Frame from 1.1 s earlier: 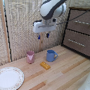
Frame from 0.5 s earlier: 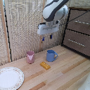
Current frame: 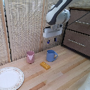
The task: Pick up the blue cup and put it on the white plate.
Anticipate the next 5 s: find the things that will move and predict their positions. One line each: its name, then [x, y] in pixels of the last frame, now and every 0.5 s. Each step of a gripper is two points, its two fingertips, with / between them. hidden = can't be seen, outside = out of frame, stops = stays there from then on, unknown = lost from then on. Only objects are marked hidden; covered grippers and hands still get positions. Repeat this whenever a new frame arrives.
blue cup: [51, 56] [51, 56] [51, 56] [51, 56] [51, 56] [51, 52] [51, 43] [47, 36] [37, 40] [27, 44] [17, 47]
gripper: [55, 41]/[49, 42] [57, 45]/[51, 47] [58, 50]/[52, 51] [58, 54]/[52, 55] [56, 54]/[53, 55] [55, 53]/[55, 53] [55, 43]/[54, 43] [51, 36]/[50, 36] [44, 34]/[44, 34] [34, 39]/[34, 39] [22, 46]/[22, 46]

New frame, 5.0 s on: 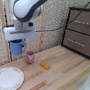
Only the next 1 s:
blue cup: [17, 47] [9, 60] [7, 71]
gripper: [22, 46]/[22, 46] [12, 58]/[11, 58] [9, 73]/[8, 73]

